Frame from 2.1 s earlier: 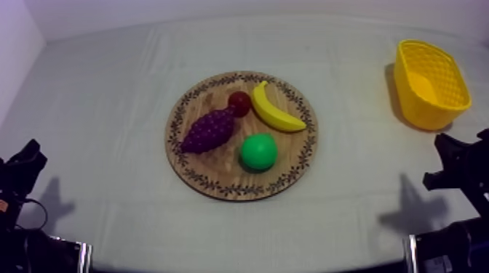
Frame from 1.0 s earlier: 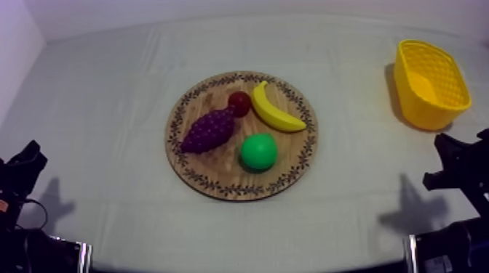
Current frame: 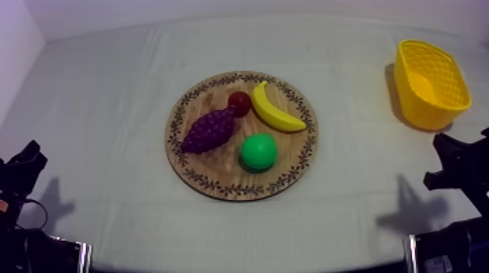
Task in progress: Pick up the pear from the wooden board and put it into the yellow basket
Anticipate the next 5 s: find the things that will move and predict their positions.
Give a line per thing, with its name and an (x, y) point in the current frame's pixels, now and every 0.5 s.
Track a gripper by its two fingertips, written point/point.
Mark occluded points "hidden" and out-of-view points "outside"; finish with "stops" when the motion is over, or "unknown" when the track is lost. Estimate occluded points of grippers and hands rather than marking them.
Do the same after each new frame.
robot's right gripper: (437, 136)/(437, 136) (465, 92)/(465, 92) outside (392, 5)/(393, 5) (348, 69)/(349, 69) (316, 106)/(338, 99) (293, 116)/(336, 106) (281, 130)/(326, 116) (251, 145)/(298, 129) (240, 150)/(286, 135) (238, 158)/(283, 143)

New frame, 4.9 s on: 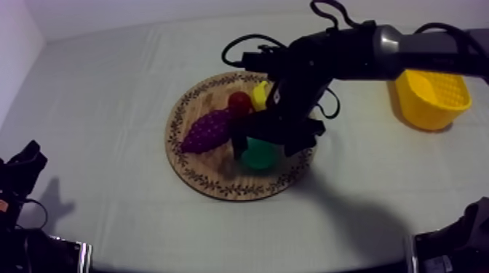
green pear: (258, 153) (258, 153) (258, 153) (258, 154) (269, 123) (333, 53) (422, 22) (436, 55) (439, 74) (431, 79) (420, 83)
robot's right gripper: (239, 157)/(284, 142) (235, 161)/(280, 146) (238, 158)/(280, 145) (240, 159)/(273, 148) (248, 130)/(281, 120) (301, 63)/(336, 62) (396, 10)/(428, 21) (412, 52)/(442, 64) (411, 71)/(440, 83) (406, 71)/(443, 86) (425, 62)/(437, 66)

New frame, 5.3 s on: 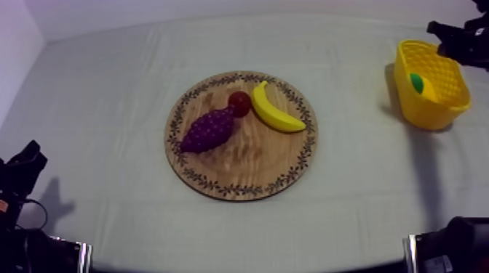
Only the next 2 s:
robot's right gripper: (433, 50)/(435, 50) (450, 58)/(451, 58) (454, 105)/(455, 105) (448, 127)/(449, 127) (444, 135)/(447, 135)

